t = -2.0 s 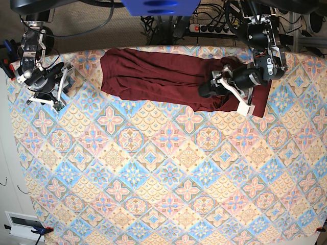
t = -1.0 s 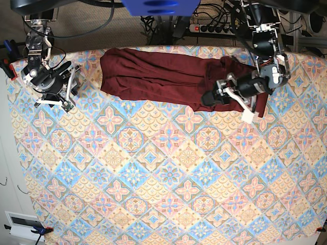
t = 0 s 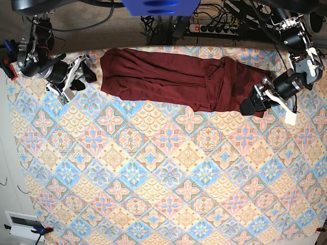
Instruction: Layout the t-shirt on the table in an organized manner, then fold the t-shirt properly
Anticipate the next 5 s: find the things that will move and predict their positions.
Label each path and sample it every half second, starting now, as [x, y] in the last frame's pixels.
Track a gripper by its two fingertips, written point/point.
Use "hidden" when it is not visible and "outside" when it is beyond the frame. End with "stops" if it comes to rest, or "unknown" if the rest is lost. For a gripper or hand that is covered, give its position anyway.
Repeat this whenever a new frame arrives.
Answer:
dark red t-shirt: [182, 80] [182, 80] [182, 80] [182, 80] [183, 80] [185, 80] [186, 81] [185, 82] [175, 84] [159, 91] [159, 93]
robot's right gripper: [93, 74]/[84, 81] [103, 78]/[92, 84] [105, 75]/[91, 83] [111, 68]/[98, 73] [122, 71]/[110, 75] [123, 65]/[111, 69] [129, 62]/[120, 65] [132, 66]/[131, 66] [110, 86]/[109, 87] [89, 101]/[88, 101] [89, 114]/[88, 114]

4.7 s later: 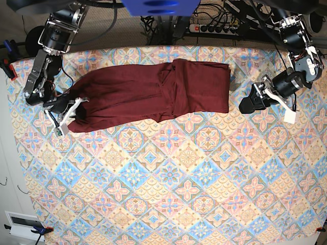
dark red t-shirt: [152, 94] [163, 93] [174, 92] [183, 92] [189, 91] stops
robot's left gripper: [251, 104]/[240, 105] [250, 104]/[241, 105] [253, 102]/[244, 104] [259, 96]/[248, 98] [257, 95]/[246, 98] [256, 96]/[246, 98] [234, 91]/[223, 91] [205, 87]/[195, 85] [196, 86]/[186, 86] [196, 82]/[179, 87] [192, 82]/[191, 82]
robot's right gripper: [84, 110]/[84, 110] [110, 112]/[109, 112] [152, 108]/[151, 109] [185, 108]/[185, 109] [204, 103]/[204, 104] [212, 99]/[207, 111] [169, 114]/[164, 122] [152, 114]/[146, 122] [151, 114]/[144, 122] [145, 116]/[138, 123] [142, 117]/[136, 124]

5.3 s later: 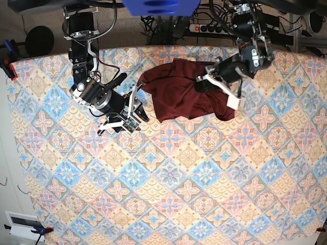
robot's left gripper: [197, 84]/[197, 84] [224, 74]/[223, 74] [225, 67]/[225, 67] [233, 67]/[233, 67] [233, 67]/[233, 67] [236, 66]/[235, 67] [227, 59]/[227, 59] [238, 64]/[234, 65] [238, 64]/[221, 68] [217, 62]/[208, 64] [207, 57]/[194, 57]
robot's right gripper: [142, 116]/[136, 123] [143, 115]/[136, 122] [153, 101]/[147, 108] [161, 83]/[157, 91] [141, 68]/[138, 76] [135, 83]/[130, 91] [150, 97]/[145, 105] [154, 98]/[149, 107] [159, 108]/[157, 113] [178, 106]/[176, 110] [166, 109]/[165, 113]

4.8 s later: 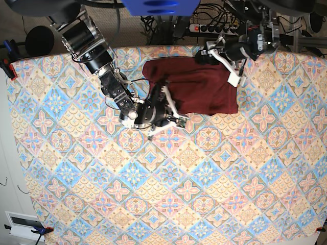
dark red t-shirt: [192, 86] [188, 88] [188, 89] [188, 91] [184, 100] [185, 109] [206, 114] [204, 114] [205, 114] [205, 114] [204, 117]
robot's left gripper: [209, 56]/[197, 56] [207, 60]/[195, 60] [208, 65]/[196, 65] [208, 70]/[204, 70] [203, 91]/[201, 91] [202, 109]/[200, 109] [231, 116]/[230, 116] [233, 112]/[230, 113] [255, 111]/[237, 116] [254, 107]/[251, 109] [220, 129]/[220, 129]
robot's right gripper: [170, 107]/[169, 110] [156, 129]/[154, 132] [148, 122]/[146, 125] [155, 113]/[154, 116] [145, 103]/[144, 106] [143, 99]/[142, 102] [134, 110]/[132, 113] [137, 111]/[135, 114] [138, 111]/[136, 114] [153, 108]/[152, 109] [152, 106]/[152, 107]

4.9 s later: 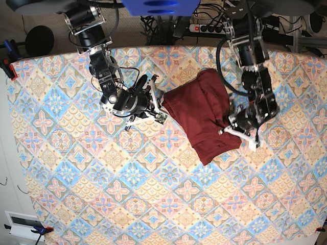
dark red t-shirt: [204, 115] [204, 121] [204, 123] [204, 121] [204, 121] [204, 121] [202, 122] [186, 123] [170, 124] [153, 125] [153, 125]
robot's left gripper: [225, 124]/[225, 124] [212, 142]/[212, 143] [236, 118]/[236, 118] [263, 103]/[263, 104] [265, 101]/[265, 102] [243, 109]/[243, 109] [216, 115]/[216, 115] [184, 119]/[184, 119] [162, 117]/[162, 117] [183, 109]/[183, 109] [215, 110]/[215, 110]
robot's right gripper: [152, 105]/[152, 106] [156, 110]/[155, 111] [183, 102]/[183, 102] [208, 98]/[208, 99] [203, 109]/[202, 109] [212, 118]/[212, 119] [180, 124]/[180, 125] [134, 134]/[134, 134] [123, 128]/[123, 128] [137, 123]/[137, 124] [144, 123]/[143, 123]

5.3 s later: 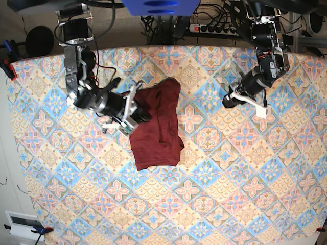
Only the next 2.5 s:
robot's left gripper: [224, 100]/[224, 100] [252, 72]/[251, 72] [272, 40]/[272, 40] [255, 17]/[254, 17] [233, 16]/[233, 16] [221, 15]/[221, 15]
robot's right gripper: [142, 114]/[141, 114] [90, 64]/[89, 64] [61, 43]/[61, 43] outside [95, 1]/[95, 1] [117, 9]/[117, 9]

